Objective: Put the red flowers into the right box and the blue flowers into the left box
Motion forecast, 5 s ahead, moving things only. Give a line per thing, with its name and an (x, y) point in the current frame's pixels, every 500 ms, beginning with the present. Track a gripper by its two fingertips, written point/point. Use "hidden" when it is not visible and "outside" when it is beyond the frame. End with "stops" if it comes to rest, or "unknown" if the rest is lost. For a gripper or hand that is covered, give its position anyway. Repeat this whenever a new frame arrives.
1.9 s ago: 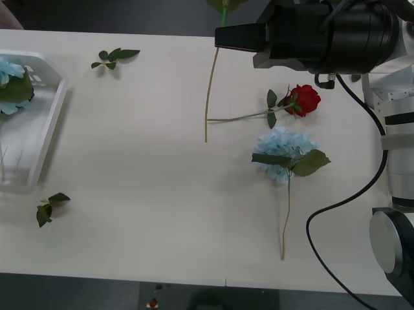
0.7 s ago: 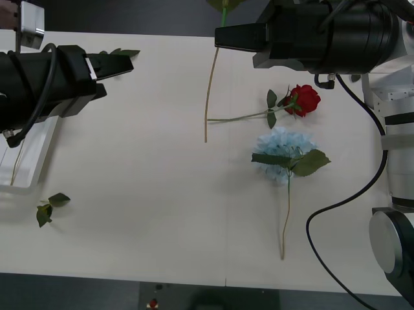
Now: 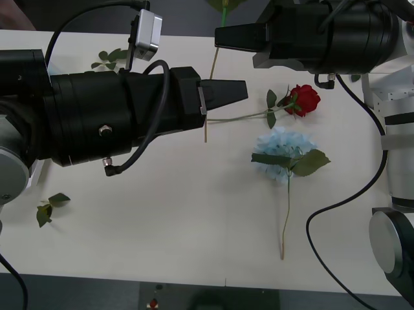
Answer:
blue flower: (221, 31) (221, 32) (213, 36) (150, 27) hidden hidden hidden hidden hidden hidden hidden
robot's left gripper: (240, 90)/(207, 103) (230, 98)/(228, 98) (219, 99)/(219, 99) (176, 82)/(175, 82) (36, 82)/(35, 82) outside outside outside (19, 110)/outside (93, 96)/(67, 112) (162, 109)/(133, 110)
robot's right gripper: (214, 32)/(214, 33) (214, 32)/(214, 33) (215, 26)/(213, 38) (217, 27)/(214, 44) (247, 51)/(252, 64) (272, 95)/(292, 118) (296, 148)/(330, 158) (284, 188)/(319, 191) (278, 192)/(310, 190) (273, 195)/(301, 192) (289, 201)/(290, 201)

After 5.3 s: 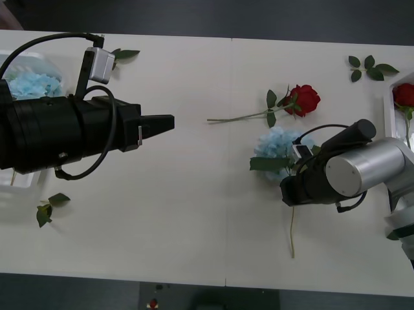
blue flower: (288, 180) (272, 116) (247, 70) (233, 51) (229, 44) (224, 37) (223, 34) (223, 34) (223, 33) (221, 34) (200, 32)
robot's left gripper: (170, 121)/(141, 110) (170, 128)/(150, 111) (172, 129)/(154, 116) (208, 124)/(184, 120) (237, 99)/(208, 102) (190, 126)/(163, 111) (155, 124)/(143, 117) (213, 116)/(190, 117) (229, 121)/(214, 122) (221, 115)/(221, 115) (213, 112)/(213, 112)
robot's right gripper: (290, 195)/(290, 195) (273, 142)/(273, 142) (238, 88)/(238, 88) (224, 41)/(224, 41) (217, 34)/(217, 34) (217, 34)/(217, 34) (217, 34)/(217, 34) (217, 34)/(217, 34) (217, 34)/(217, 34) (217, 32)/(217, 35) (216, 27)/(218, 39)

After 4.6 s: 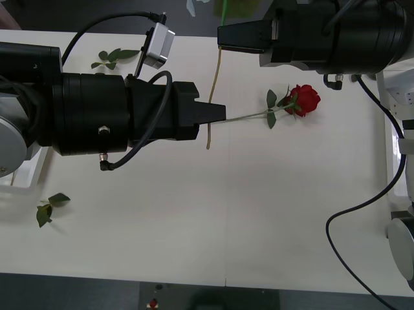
blue flower: (220, 34) (195, 32) (58, 21) hidden hidden (4, 132) (15, 149) stops
robot's left gripper: (222, 113)/(221, 113) (202, 105)/(202, 105) (71, 91)/(71, 92) outside outside outside outside outside (1, 134)/outside (93, 121)/(74, 106) (160, 134)/(144, 112)
robot's right gripper: (216, 31)/(217, 36) (216, 27)/(218, 39) (215, 33)/(224, 49) (219, 40)/(239, 77) (262, 73)/(275, 111) (296, 67)/(301, 102) (283, 92)/(292, 123) (274, 95)/(282, 125) (277, 101)/(287, 131) (279, 105)/(289, 134) (281, 118)/(284, 126)

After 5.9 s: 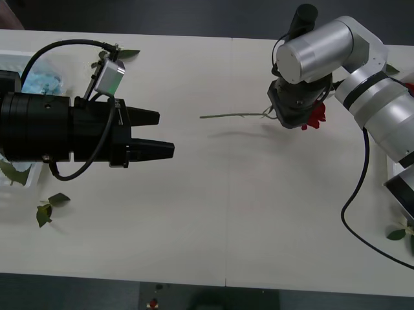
red rose: (272, 114) (332, 93) (369, 81) hidden hidden hidden (412, 137) stops
robot's right gripper: (280, 115)/(280, 115) (335, 84)/(335, 85) outside outside outside outside outside outside (398, 97)/(409, 69) (406, 91)/(407, 61) (390, 98)/(385, 59)

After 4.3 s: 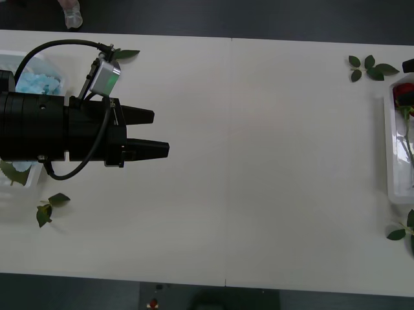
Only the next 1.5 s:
robot's right gripper: (401, 95)/(406, 66) (399, 94)/(396, 61) (382, 116)/(376, 71) (379, 128)/(372, 80)

